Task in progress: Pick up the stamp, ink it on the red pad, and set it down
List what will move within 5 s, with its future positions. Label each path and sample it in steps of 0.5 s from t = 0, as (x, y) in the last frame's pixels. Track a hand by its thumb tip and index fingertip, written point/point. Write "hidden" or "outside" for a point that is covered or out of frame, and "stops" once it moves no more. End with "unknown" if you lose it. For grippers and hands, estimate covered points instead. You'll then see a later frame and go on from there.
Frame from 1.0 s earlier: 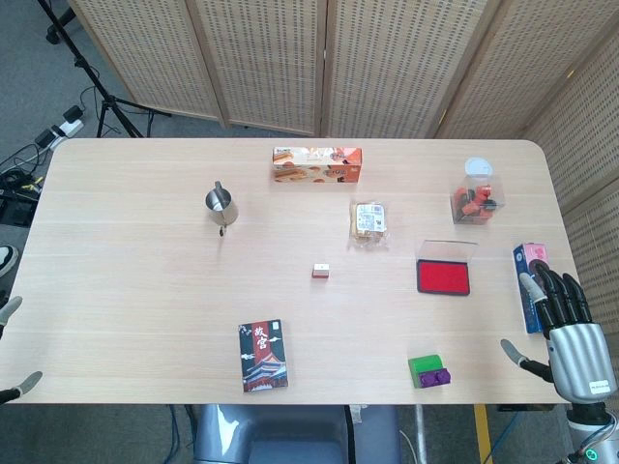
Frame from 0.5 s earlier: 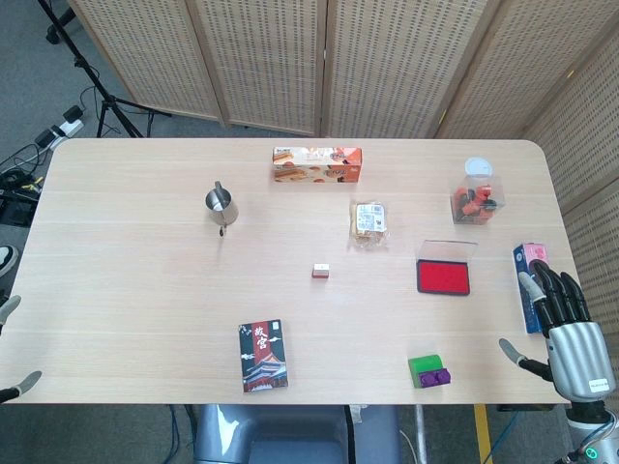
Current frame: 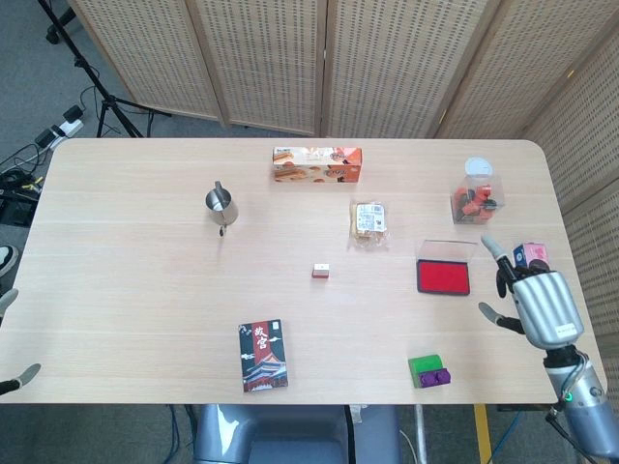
small white and red stamp: (320, 271) (320, 271) (320, 271) (320, 271) (320, 271) (320, 271) (320, 271) (320, 270) (321, 268) (346, 257) (412, 258)
left robot hand: (39, 365)/(16, 290) (39, 356)/(16, 281) (39, 352)/(17, 278) (38, 349)/(15, 275) (37, 347)/(14, 274) (35, 346)/(12, 273) (35, 347)/(12, 273) (35, 346)/(11, 273) (35, 347)/(11, 274) (40, 351)/(18, 276) (45, 354)/(27, 280)
right robot hand: (481, 304)/(484, 238) (430, 278)/(414, 216) (374, 275)/(366, 241) (336, 275)/(331, 254) (323, 275)/(319, 255) (318, 274)/(313, 256) (318, 274)/(314, 260) (321, 274)/(319, 264) (323, 272)/(321, 263) (350, 261)/(348, 252) (417, 262)/(416, 254)

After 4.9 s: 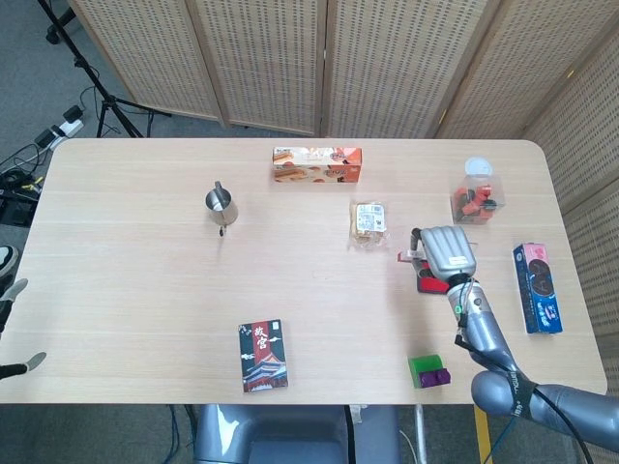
small white and red stamp: (409, 256) (424, 268) (438, 275) (444, 276) (444, 277) (444, 277) (431, 273) (413, 283) (402, 301) stops
right robot hand: (414, 260)/(413, 251) (428, 271)/(428, 262) (442, 278)/(441, 269) (446, 280)/(445, 270) (446, 281)/(446, 271) (446, 281)/(445, 271) (435, 276)/(434, 267) (418, 286)/(416, 276) (407, 304)/(404, 294) (412, 304)/(409, 295) (415, 306)/(410, 295)

